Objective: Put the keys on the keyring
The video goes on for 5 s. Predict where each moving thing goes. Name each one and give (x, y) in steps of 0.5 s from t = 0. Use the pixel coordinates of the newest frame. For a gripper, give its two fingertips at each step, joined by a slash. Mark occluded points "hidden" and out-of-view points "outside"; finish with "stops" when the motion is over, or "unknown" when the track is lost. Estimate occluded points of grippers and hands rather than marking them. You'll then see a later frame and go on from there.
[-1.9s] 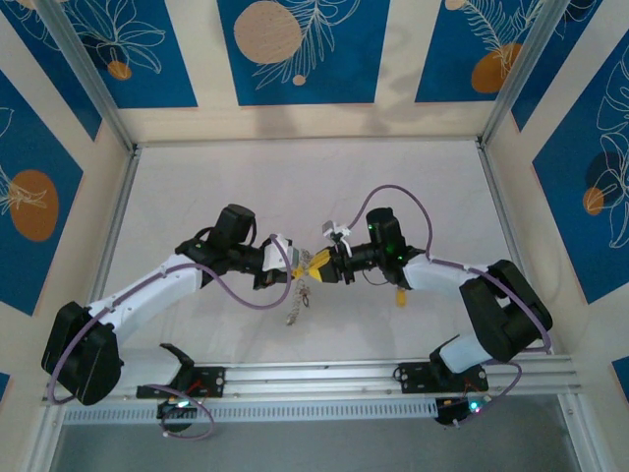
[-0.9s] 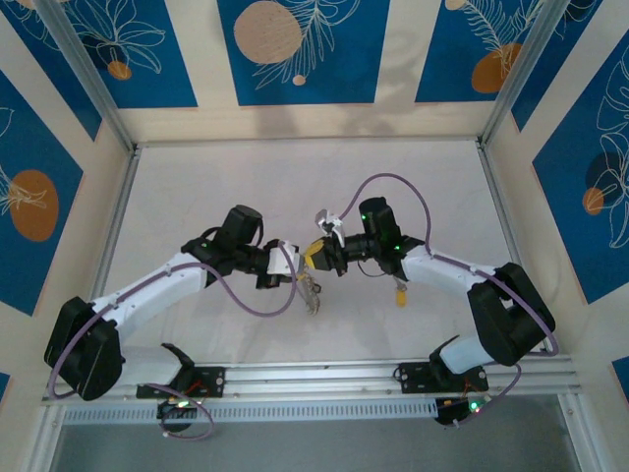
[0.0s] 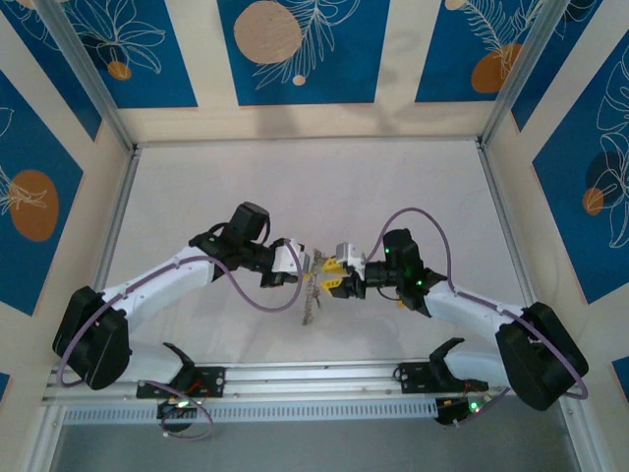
metal disc with keyrings: (313, 286) (312, 287) (313, 285) (312, 285) (312, 285) (310, 284) (306, 281) (304, 279) (296, 284) (291, 286) (290, 287)
key with black tag: (317, 299) (317, 301) (317, 297) (317, 297) (317, 298) (315, 297) (310, 295) stops
key with red tag: (316, 293) (314, 296) (316, 293) (316, 293) (316, 292) (313, 291) (310, 289) (309, 287) (303, 286) stops
robot's left gripper: (309, 276)/(309, 276) (310, 276)/(310, 276) (312, 272)/(312, 272) (313, 273)/(313, 273) (314, 272)/(314, 272) (315, 270)/(315, 270) (311, 264)/(310, 272) (296, 268)/(296, 281) (297, 263)/(298, 273) stops
robot's right gripper: (321, 282)/(322, 269) (319, 284)/(319, 272) (322, 284)/(324, 269) (325, 281)/(329, 265) (318, 280)/(321, 264) (316, 278)/(317, 268) (317, 272)/(317, 271) (312, 268)/(312, 268) (305, 268)/(305, 267) stops

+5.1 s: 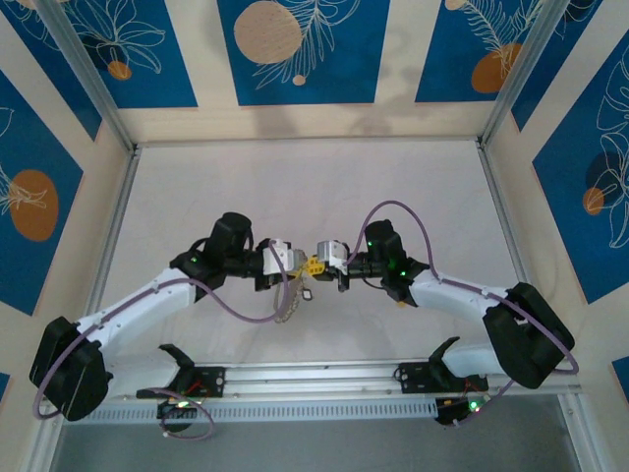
metal disc with keyrings: (290, 287) (294, 284) (298, 286) (298, 289) (295, 291) (292, 291) (296, 285) (301, 277) (308, 278) stops
key with black tag: (307, 292) (307, 290) (314, 290) (316, 295) (314, 301) (312, 304) (312, 297) (313, 288) (316, 289) (319, 289) (321, 287)
key with red tag: (302, 285) (304, 283) (311, 283) (316, 286) (320, 290) (322, 293) (317, 289) (311, 281) (313, 282) (316, 282) (319, 280)
robot's left gripper: (302, 267)/(302, 271) (303, 268)/(303, 268) (309, 270)/(309, 270) (314, 273)/(316, 279) (317, 279)/(317, 279) (313, 276)/(313, 276) (308, 268)/(308, 268) (307, 264)/(307, 264) (309, 264)/(309, 264) stops
robot's right gripper: (304, 269)/(304, 268) (306, 268)/(306, 267) (313, 270)/(314, 270) (319, 278)/(319, 277) (316, 279)/(317, 279) (316, 279)/(317, 268) (314, 266)/(315, 253) (319, 265)/(319, 255) (319, 252)/(320, 249) (313, 258)/(315, 260) (320, 256)/(323, 258)

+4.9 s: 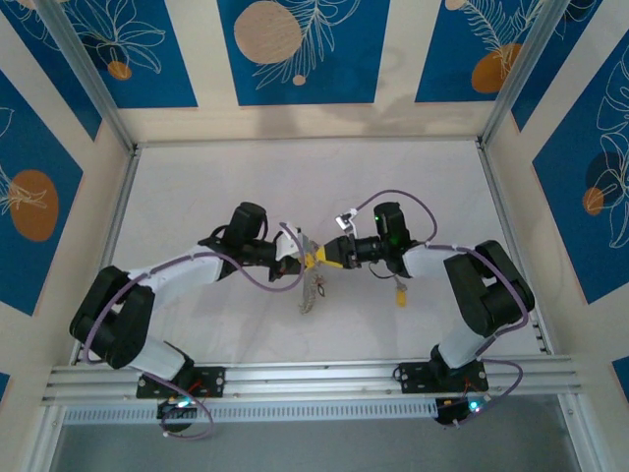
key with black tag: (320, 287) (322, 285) (325, 283) (325, 284) (327, 284) (331, 282) (334, 279) (335, 279) (333, 280) (331, 285) (328, 285)
robot's right gripper: (316, 255)/(319, 258) (321, 257)/(323, 259) (327, 254)/(329, 252) (320, 275)/(322, 266) (322, 276)/(323, 264) (321, 269)/(321, 256) (325, 264)/(326, 249) stops

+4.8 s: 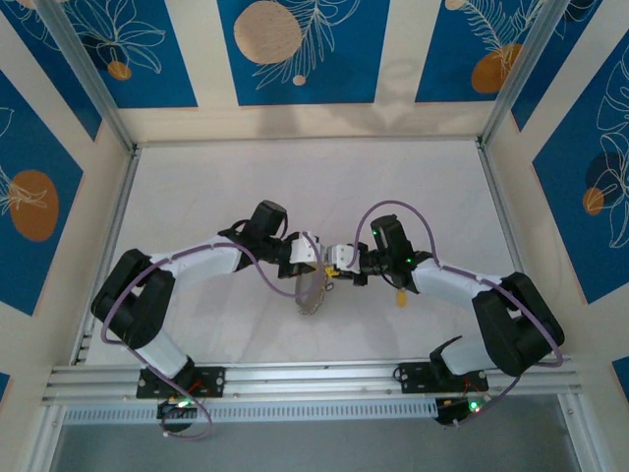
key with black tag: (329, 284) (326, 285) (323, 287) (322, 291) (321, 295) stops
robot's left gripper: (321, 266)/(321, 266) (321, 262)/(321, 266) (316, 266)/(316, 266) (314, 267)/(314, 267) (311, 271)/(311, 277) (313, 275)/(313, 276) (313, 271)/(313, 276) (312, 274)/(312, 274) (313, 274)/(313, 274) (315, 273)/(315, 273) (316, 275)/(316, 278)
robot's right gripper: (327, 269)/(327, 264) (323, 263)/(323, 263) (320, 270)/(320, 263) (318, 267)/(318, 267) (318, 275)/(318, 274) (316, 274)/(316, 274) (315, 273)/(315, 273) (316, 275)/(316, 268) (318, 276)/(319, 268) (318, 274)/(318, 271) (318, 275)/(318, 274)

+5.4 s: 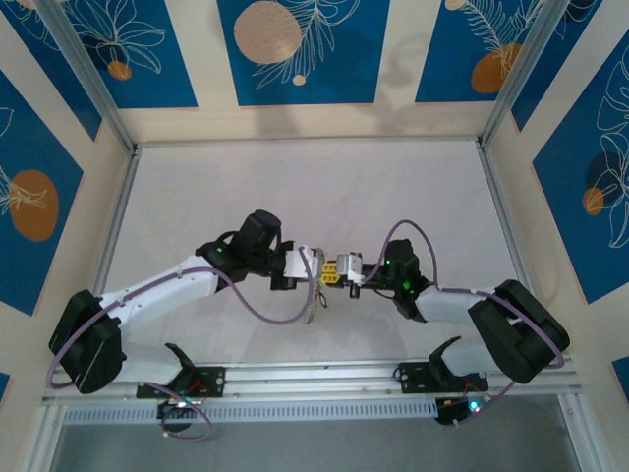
key with black tag: (322, 298) (318, 296) (320, 293) (316, 297) (315, 298) (314, 296) (314, 294) (320, 294) (317, 296) (305, 298) (311, 298)
robot's left gripper: (317, 273)/(317, 273) (314, 272)/(314, 272) (310, 268)/(309, 275) (309, 269)/(309, 275) (313, 273)/(313, 273) (307, 270)/(307, 270) (307, 270)/(307, 270) (304, 271)/(303, 278) (307, 269)/(307, 276) stops

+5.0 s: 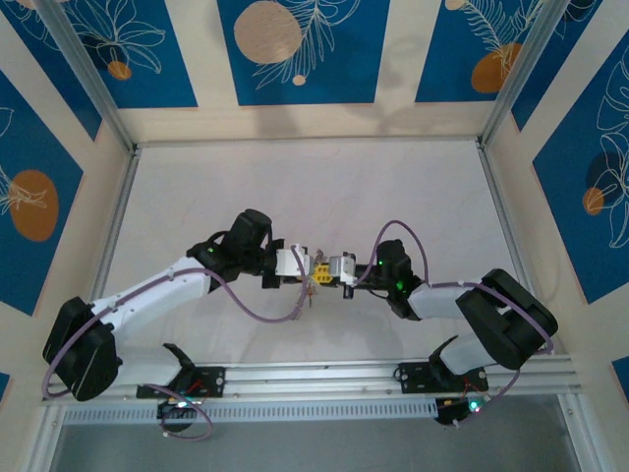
metal disc with keyrings: (307, 284) (308, 283) (308, 283) (308, 281) (308, 280) (309, 286) (310, 295) (310, 297) (308, 293) (306, 288) (306, 287)
robot's left gripper: (306, 265)/(306, 273) (305, 274)/(305, 274) (303, 269)/(303, 269) (301, 272)/(301, 272) (301, 271)/(301, 271) (293, 262)/(293, 278) (301, 269)/(301, 283) (306, 277)/(305, 289) (307, 280)/(307, 280) (305, 279)/(305, 279) (305, 271)/(304, 285)

